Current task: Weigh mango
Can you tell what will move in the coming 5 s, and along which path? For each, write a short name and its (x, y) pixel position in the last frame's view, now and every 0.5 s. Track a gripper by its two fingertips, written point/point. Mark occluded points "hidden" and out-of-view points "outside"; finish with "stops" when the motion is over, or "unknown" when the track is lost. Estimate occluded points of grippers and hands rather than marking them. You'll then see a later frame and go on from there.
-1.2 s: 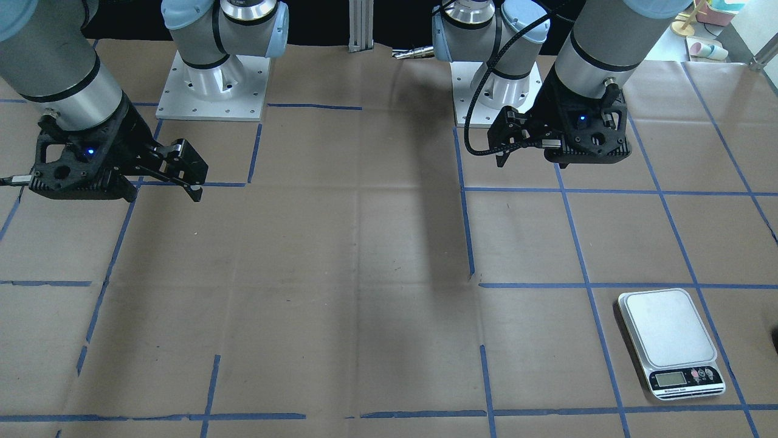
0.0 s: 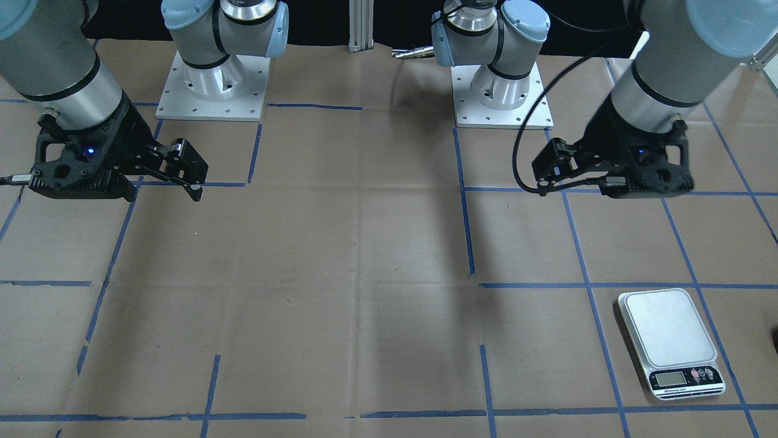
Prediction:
robot's left gripper: (600, 191)/(544, 192) (724, 260)/(667, 262) outside outside outside outside outside outside/(776, 342) outside outside outside/(777, 337)

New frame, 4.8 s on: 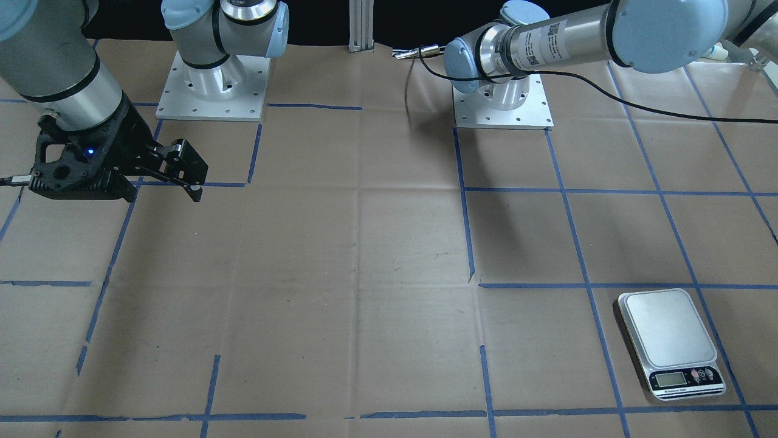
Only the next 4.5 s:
red-yellow mango: hidden hidden (701, 320) (696, 325) (687, 329) stops
robot's left gripper: outside (772, 336)/(736, 336) (720, 310)/(687, 311) (700, 318)/(668, 319) (692, 320)/(661, 322) (704, 321)/(663, 324) (740, 292)/(691, 297) (659, 242)/(604, 248) (575, 192)/(523, 194) (549, 171)/(497, 173)

